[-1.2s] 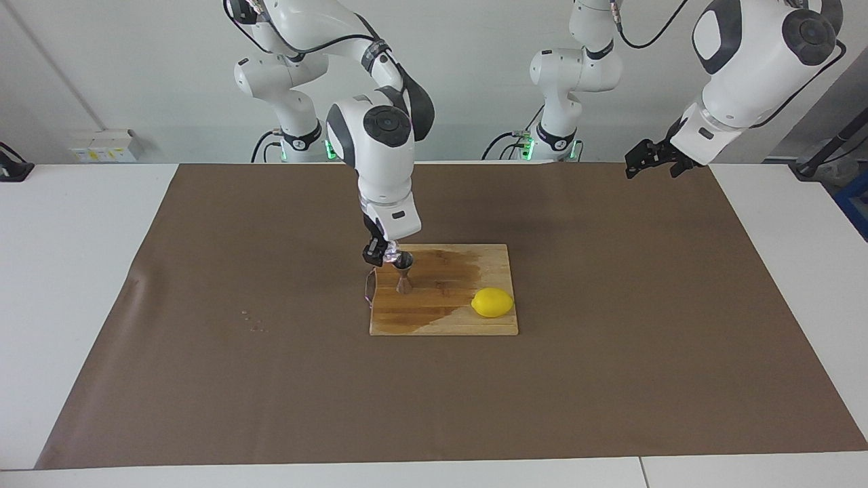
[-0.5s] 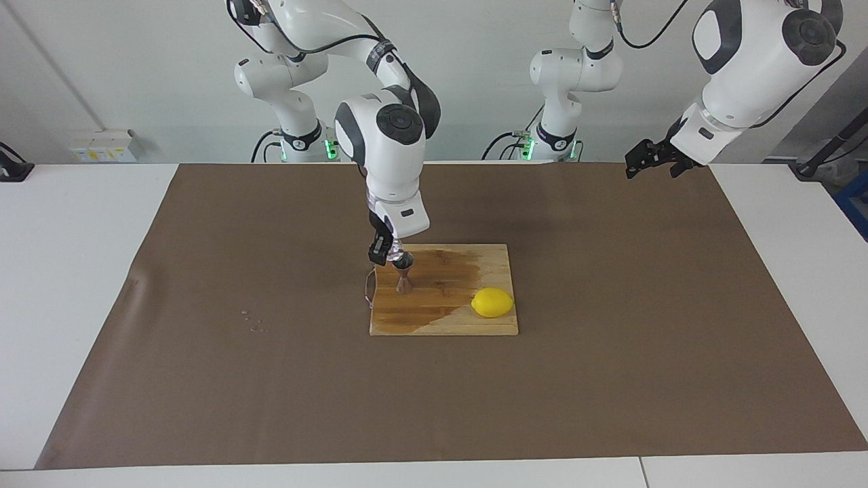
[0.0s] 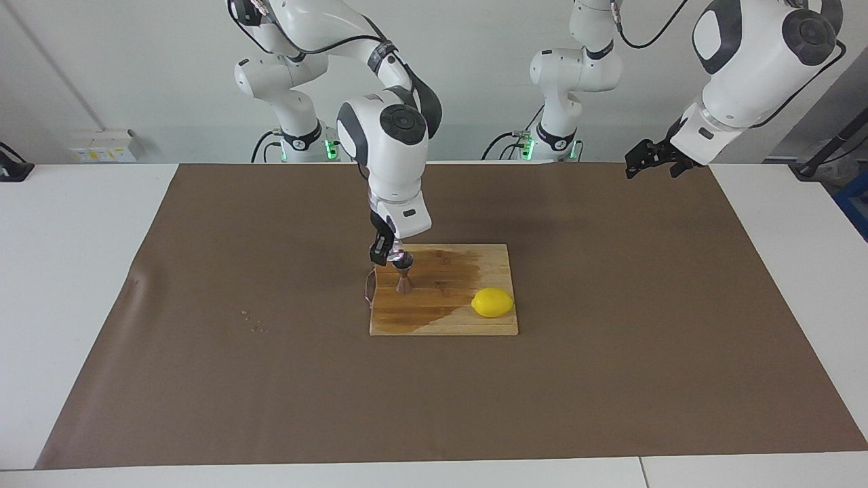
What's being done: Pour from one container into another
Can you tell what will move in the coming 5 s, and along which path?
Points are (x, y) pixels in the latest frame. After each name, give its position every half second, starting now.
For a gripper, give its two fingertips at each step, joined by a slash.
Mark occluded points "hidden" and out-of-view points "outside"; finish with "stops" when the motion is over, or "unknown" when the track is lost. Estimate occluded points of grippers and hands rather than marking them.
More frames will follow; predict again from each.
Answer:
small clear glass: (396, 253) (396, 253) (396, 253) (397, 253) (368, 253) (318, 271) (270, 288) (233, 298) (239, 294) stops
robot's right gripper: (382, 263)/(389, 247) (381, 264)/(388, 248) (381, 264)/(388, 248) (386, 263)/(393, 246) (362, 267)/(370, 249) (292, 300)/(301, 281) (240, 307)/(249, 288) (236, 311)/(243, 293) (244, 308)/(249, 289) (242, 311)/(249, 286) (239, 305)/(252, 268)

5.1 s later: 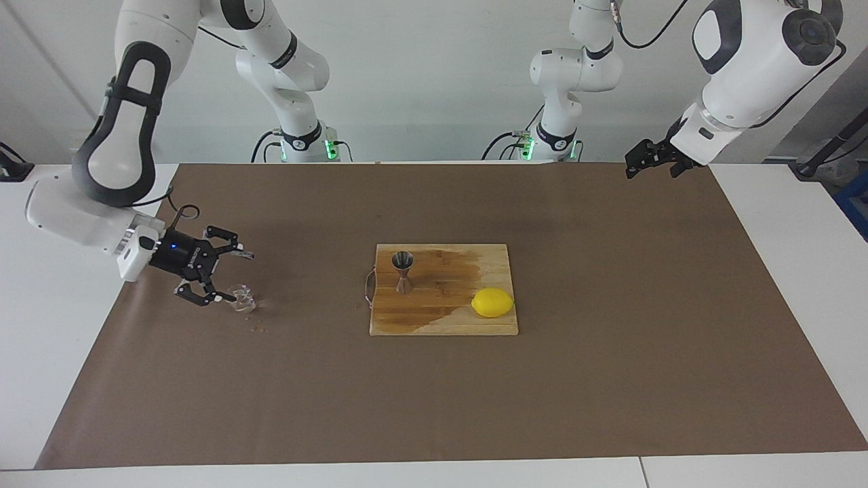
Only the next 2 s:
robot's right gripper: (237, 299)/(252, 261) (217, 285)/(248, 248) (193, 276)/(241, 260) (167, 224)/(215, 229) (160, 163)/(209, 170)

